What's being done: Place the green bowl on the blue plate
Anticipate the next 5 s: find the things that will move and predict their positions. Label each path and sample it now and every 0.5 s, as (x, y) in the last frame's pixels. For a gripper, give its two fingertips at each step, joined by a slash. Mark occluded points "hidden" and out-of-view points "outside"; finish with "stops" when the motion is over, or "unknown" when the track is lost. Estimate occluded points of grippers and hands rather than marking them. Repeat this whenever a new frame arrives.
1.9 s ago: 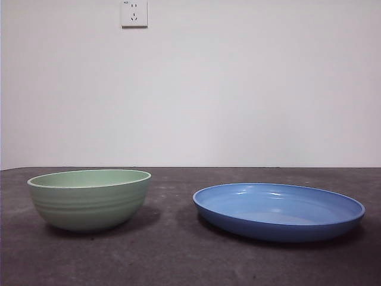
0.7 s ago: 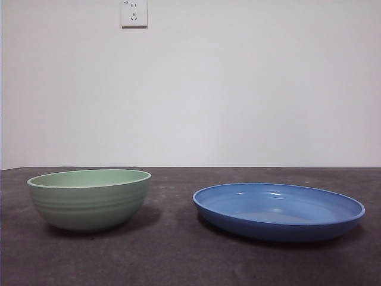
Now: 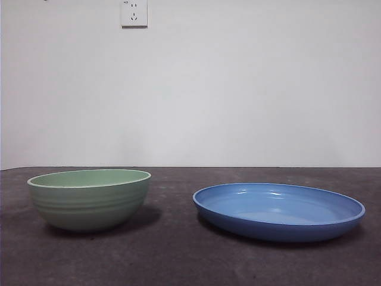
green bowl: (89, 200) (89, 200) (89, 200) (89, 200) (89, 200) (89, 200) (89, 200) (133, 167) (208, 154) (269, 179) (272, 192)
left gripper: outside outside (0, 39)/(52, 17) (0, 51)/(47, 27) (17, 111)/(73, 83) (24, 184)/(85, 163) (44, 201)/(64, 194) (92, 164)/(101, 160) (163, 147)/(172, 144) (219, 172)/(228, 169) (215, 175)/(244, 170)
right gripper: outside (337, 12)/(380, 27) (351, 28)/(380, 43) (360, 39)/(380, 56) (362, 41)/(380, 58) (362, 41)/(380, 58) (362, 41)/(380, 58) (368, 36)/(380, 54) (373, 33)/(380, 51) outside outside

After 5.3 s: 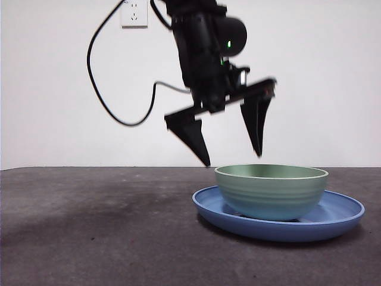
green bowl: (272, 192) (272, 192) (272, 192) (272, 192) (272, 192) (272, 192) (272, 192) (260, 183) (223, 160) (165, 170) (168, 194)
blue plate: (279, 212) (279, 212) (279, 212) (279, 212) (279, 212) (279, 212) (279, 212) (267, 204) (228, 180) (167, 193) (170, 215)
left gripper: (208, 166)/(260, 156) (138, 34)/(187, 56) (62, 20)/(111, 29) (0, 40)/(47, 23) (0, 26)/(38, 8) (0, 19)/(32, 2) stops
right gripper: outside outside outside (372, 23)/(380, 42) (365, 123)/(380, 142) (338, 196)/(378, 210) (336, 212)/(360, 212) (325, 201)/(337, 198) (286, 173)/(298, 171) (234, 186)/(246, 184) (238, 192)/(260, 197)

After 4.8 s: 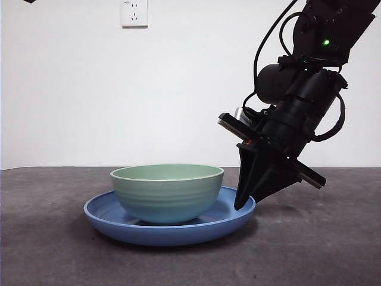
right gripper: (237, 209)/(249, 206) (240, 161)/(278, 177) (285, 0)/(323, 3) outside outside outside outside outside outside outside outside

